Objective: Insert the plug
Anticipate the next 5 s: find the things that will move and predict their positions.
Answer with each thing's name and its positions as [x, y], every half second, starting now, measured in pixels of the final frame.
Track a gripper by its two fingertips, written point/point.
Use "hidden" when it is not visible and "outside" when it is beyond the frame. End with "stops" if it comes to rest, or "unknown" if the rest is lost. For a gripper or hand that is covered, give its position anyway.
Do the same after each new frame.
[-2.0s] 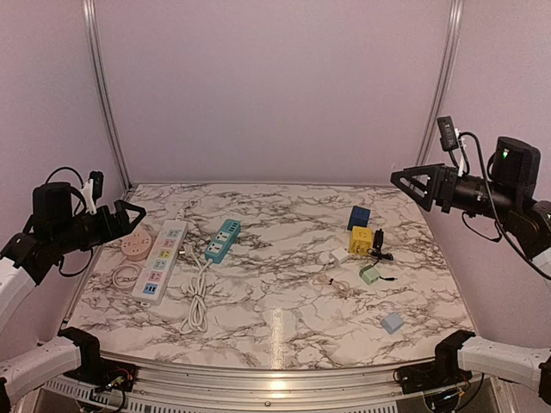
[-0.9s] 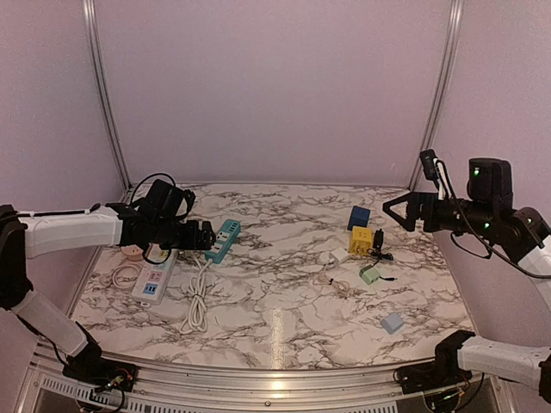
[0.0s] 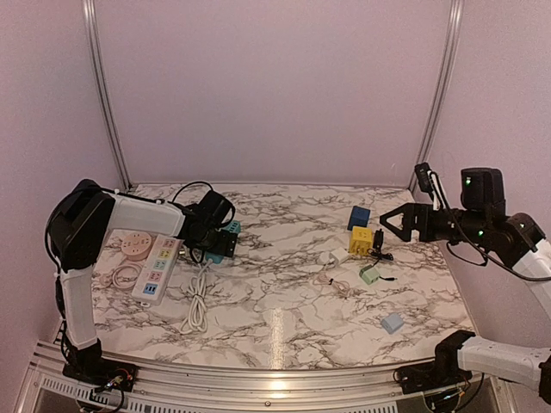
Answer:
teal power strip: [223, 240] [222, 241] [242, 253] [259, 265] [265, 270] stops
robot's left gripper: [202, 241]/[230, 248] [209, 250]/[225, 253] [229, 262]/[244, 267] [248, 279]/[263, 285] [243, 273]/[274, 283] [231, 256]/[265, 264] [219, 256]/[253, 262] [212, 261]/[246, 267] [210, 260]/[245, 266] [210, 262]/[244, 267] [213, 263]/[247, 269]
robot's right gripper: [381, 219]/[404, 218] [382, 219]/[405, 219] [382, 218]/[406, 219] [375, 237]/[404, 238] [372, 257]/[400, 258] [364, 272]/[387, 272] [363, 276]/[385, 275] [364, 274]/[384, 272] [361, 277]/[380, 275] [362, 276]/[376, 275] [350, 268]/[362, 264]

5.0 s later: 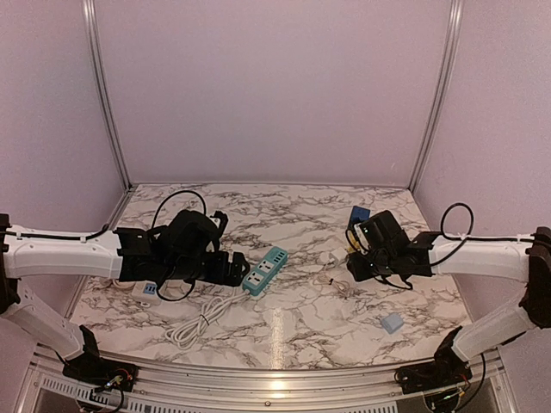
light green plug adapter: hidden hidden [311, 269] [304, 274] [306, 275] [307, 275] [305, 268] [299, 257] stops
robot's left gripper: [214, 263]/[248, 269] [233, 265]/[264, 269] [266, 252]/[292, 252] [281, 261]/[303, 263] [295, 266]/[305, 267] [302, 267]/[306, 267] [296, 261]/[298, 261] [290, 250]/[291, 250] [288, 247]/[287, 247] [288, 246]/[288, 246] [290, 251]/[289, 251]
robot's right gripper: [349, 266]/[360, 262] [328, 257]/[340, 248] [301, 288]/[312, 274] [299, 282]/[310, 268] [299, 282]/[310, 268] [297, 283]/[321, 255] [333, 262]/[356, 242] [316, 257]/[326, 252] [296, 266]/[302, 262] [295, 261]/[299, 258] [293, 259]/[296, 257]

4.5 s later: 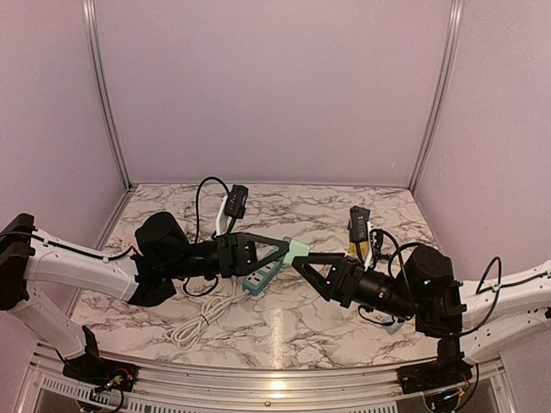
teal power strip: [265, 270] [265, 270] [265, 270] [265, 270] [265, 270] [265, 270] [265, 270] [265, 270] [279, 284] [295, 302] [300, 312]
light green plug adapter: [296, 253] [296, 255] [295, 258] [300, 256] [312, 248] [313, 260] [319, 254] [325, 248] [319, 255] [319, 255] [319, 250]
robot's left gripper: [289, 247]/[288, 247] [290, 251]/[289, 251] [290, 253]/[288, 254] [290, 252]/[287, 253] [264, 253]/[282, 253] [245, 276]/[276, 280] [236, 272]/[266, 276] [240, 275]/[269, 280] [255, 285]/[277, 287] [271, 298]/[292, 299] [276, 304]/[295, 310]
robot's right gripper: [295, 260]/[298, 257] [292, 260]/[294, 258] [291, 259]/[293, 257] [293, 255]/[294, 255] [314, 245]/[317, 246] [312, 259]/[318, 259] [309, 250]/[315, 251] [324, 240]/[330, 243] [315, 250]/[322, 253] [315, 248]/[321, 250] [316, 249]/[322, 246]

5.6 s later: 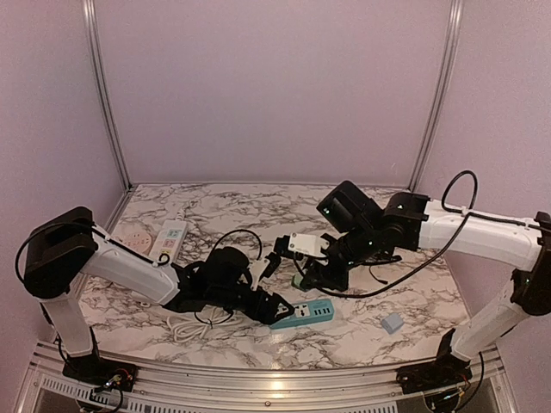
teal power strip: [300, 313] [300, 313] [300, 313] [299, 312] [291, 307] [282, 302] stops
light green plug adapter: [300, 281] [305, 271] [312, 254] [311, 251] [304, 268] [293, 288] [285, 287] [281, 283] [275, 282] [268, 284] [266, 285]
robot's left gripper: [272, 301]/[293, 311] [250, 295]/[276, 302] [247, 313]/[277, 315] [247, 319]/[278, 320] [238, 306]/[268, 304] [233, 299]/[262, 297] [233, 299]/[262, 297] [232, 299]/[260, 297] [231, 299]/[257, 297] [230, 301]/[252, 298] [230, 301]/[251, 298]
robot's right gripper: [302, 285]/[303, 277] [304, 280]/[305, 273] [312, 259]/[313, 251] [312, 255]/[314, 247] [303, 278]/[304, 271] [289, 295]/[289, 288] [284, 296]/[284, 290] [276, 285]/[276, 279] [275, 287]/[275, 280] [268, 291]/[268, 285] [265, 292]/[265, 285]

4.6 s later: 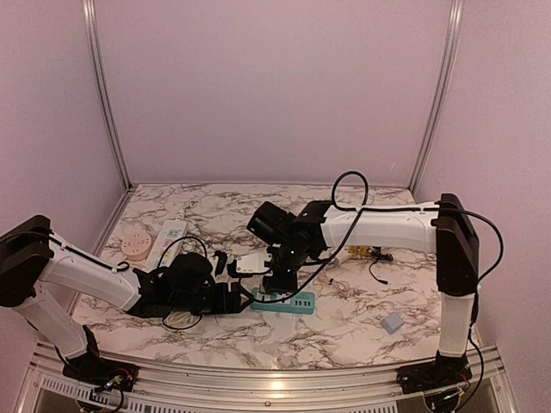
robot's left gripper: [230, 301]/[252, 298] [230, 302]/[250, 299] [233, 304]/[248, 302] [232, 309]/[245, 306] [219, 308]/[237, 303] [204, 303]/[221, 296] stops
robot's right gripper: [268, 292]/[268, 285] [264, 291]/[264, 285] [259, 290]/[260, 284] [259, 291]/[259, 285] [258, 292]/[258, 286] [258, 294]/[258, 288] [255, 294]/[255, 286] [250, 294]/[252, 281] [251, 292]/[254, 263] [258, 262]/[269, 235] [258, 272]/[268, 246]

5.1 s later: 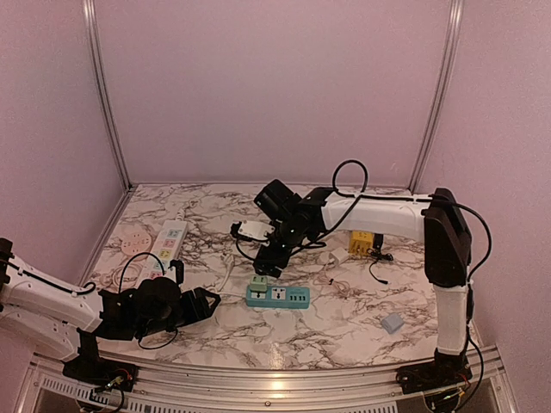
robot's right gripper: [258, 273]/[269, 247] [260, 273]/[271, 246] [257, 274]/[267, 246] [257, 280]/[266, 251] [267, 277]/[278, 249] [324, 294]/[348, 270] [345, 293]/[379, 285] [382, 307]/[412, 323] [389, 306]/[415, 329] [383, 310]/[408, 331] [384, 313]/[403, 327]

